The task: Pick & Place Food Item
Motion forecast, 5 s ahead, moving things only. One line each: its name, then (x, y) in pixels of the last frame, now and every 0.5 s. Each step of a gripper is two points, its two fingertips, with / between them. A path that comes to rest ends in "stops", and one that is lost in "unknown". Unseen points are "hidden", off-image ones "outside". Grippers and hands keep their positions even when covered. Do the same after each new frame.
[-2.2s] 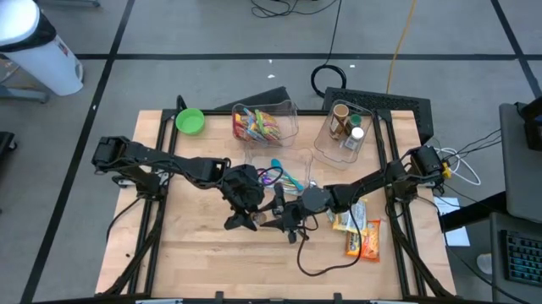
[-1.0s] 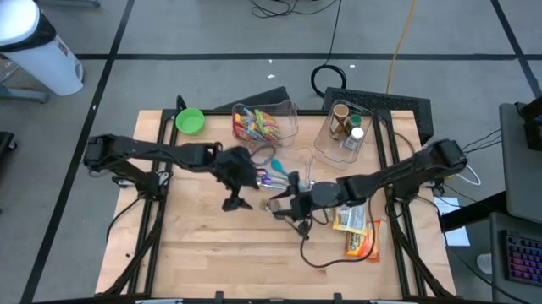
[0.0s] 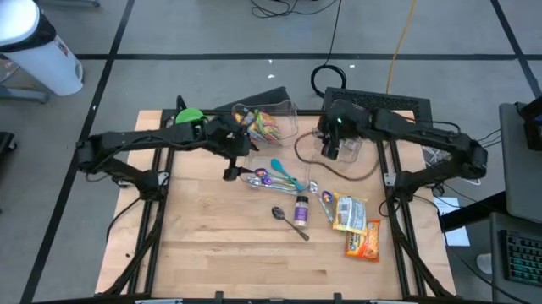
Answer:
small glass spice jar: (319, 133) hidden (323, 142) stops
robot's left gripper: (258, 151)/(254, 173) (261, 162)/(256, 181) (261, 174)/(253, 192) (262, 174)/(253, 192) (262, 173)/(254, 191) (262, 173)/(254, 191) (255, 148)/(250, 170) (226, 147)/(222, 170) (216, 135)/(221, 153) (215, 133)/(222, 150) (228, 170)/(224, 185)
robot's right gripper: (318, 136)/(321, 127) (325, 138)/(326, 130) (327, 141)/(327, 133) (327, 146)/(328, 138) (324, 147)/(325, 140) (324, 147)/(326, 132) (316, 138)/(321, 122) (303, 160)/(309, 142) (302, 172)/(307, 155) (298, 144)/(308, 131) (283, 164)/(287, 153)

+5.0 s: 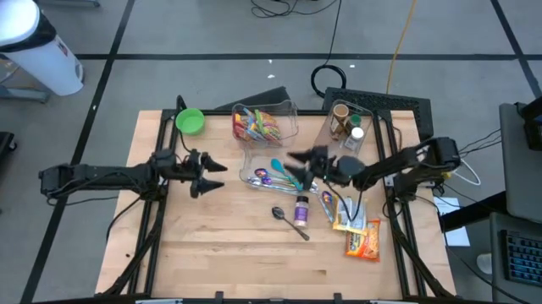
robot's left gripper: (228, 170)/(224, 185) (226, 189)/(217, 207) (221, 205)/(207, 225) (223, 185)/(218, 207) (225, 162)/(225, 184) (226, 143)/(230, 165) (233, 142)/(235, 164) (239, 149)/(241, 169) (244, 160)/(244, 180) stops
robot's right gripper: (283, 164)/(287, 153) (268, 231)/(266, 213) (243, 227)/(246, 207) (273, 211)/(275, 192) (299, 219)/(304, 198) (323, 233)/(329, 215) (346, 236)/(355, 220) (350, 230)/(357, 214) (355, 228)/(363, 213) (357, 222)/(366, 208) (359, 218)/(362, 212)

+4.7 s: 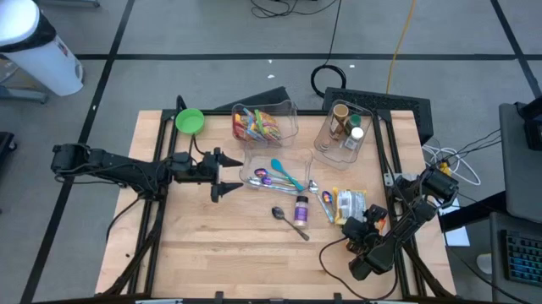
yellow and white snack bag: (350, 208) (350, 208) (349, 210) (346, 212) (339, 211) (323, 206) (305, 197) (284, 186) (278, 181) stops
robot's left gripper: (244, 165)/(244, 185) (244, 163)/(244, 183) (244, 163)/(244, 183) (246, 167)/(244, 188) (255, 163)/(251, 188) (275, 175)/(269, 199) (285, 179)/(281, 205) (283, 172)/(284, 198) (283, 165)/(286, 190) (282, 166)/(284, 181) (280, 172)/(281, 178)
robot's right gripper: (358, 221)/(365, 209) (360, 215)/(361, 214) (355, 212)/(355, 212) (353, 208)/(353, 208) (349, 204)/(349, 204) (334, 200)/(334, 200) (311, 192)/(311, 192) (289, 180)/(289, 180) (284, 176)/(284, 176) stops

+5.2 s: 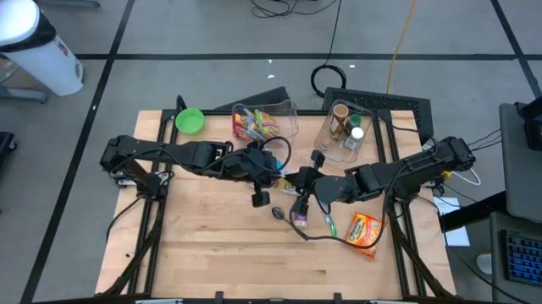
yellow and white snack bag: (279, 180) (281, 180) (283, 181) (288, 175) (292, 162) (294, 149) (293, 135) (292, 122) (289, 112) (285, 110) (285, 114)
robot's left gripper: (280, 173)/(281, 176) (281, 173)/(281, 174) (281, 174)/(281, 174) (283, 170)/(283, 170) (294, 155)/(294, 155) (292, 141)/(292, 141) (291, 137)/(291, 137) (288, 118)/(288, 118) (291, 111)/(291, 111) (285, 106)/(285, 106) (285, 107)/(285, 107)
robot's right gripper: (284, 176)/(284, 176) (284, 177)/(285, 176) (289, 177)/(293, 163) (306, 172)/(314, 158) (315, 185)/(321, 172) (330, 179)/(335, 167) (332, 176)/(337, 164) (337, 192)/(340, 179) (350, 200)/(352, 187) (355, 197)/(357, 184) (356, 199)/(357, 186)

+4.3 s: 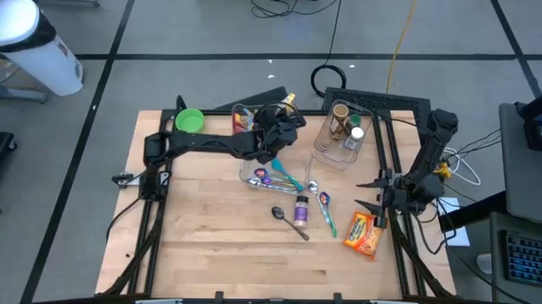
yellow and white snack bag: (285, 109) (285, 113) (285, 116) (286, 120) (286, 122) stops
robot's left gripper: (285, 107)/(285, 107) (283, 104)/(283, 104) (286, 111)/(286, 111) (284, 118)/(284, 118) (285, 119)/(286, 119) (283, 119)/(287, 117) (280, 103)/(289, 102) (284, 120)/(292, 128) (308, 165)/(315, 176) (334, 188)/(339, 199) (325, 188)/(328, 199)

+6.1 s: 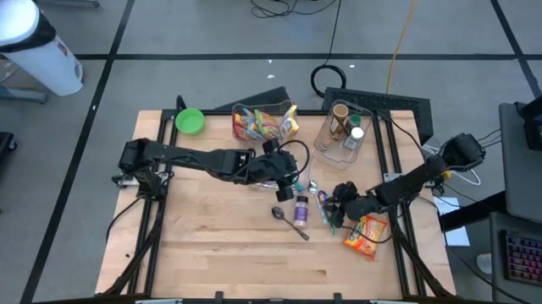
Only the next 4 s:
iridescent rainbow spoon: (327, 211) (327, 205) (331, 191) (336, 175) (338, 166) (337, 163) (336, 164) (336, 161) (335, 158)
robot's left gripper: (296, 162)/(300, 173) (294, 153)/(298, 164) (291, 140)/(296, 150) (299, 143)/(305, 149) (301, 149)/(308, 151) (307, 156)/(314, 157) (306, 158)/(313, 159) (309, 161)/(316, 162) (314, 156)/(314, 156)
robot's right gripper: (324, 206)/(328, 200) (326, 201)/(326, 200) (327, 188)/(327, 188) (329, 170)/(329, 170) (329, 163)/(329, 163) (328, 162)/(328, 162) (325, 163)/(325, 163) (323, 157)/(323, 157) (323, 157)/(323, 157)

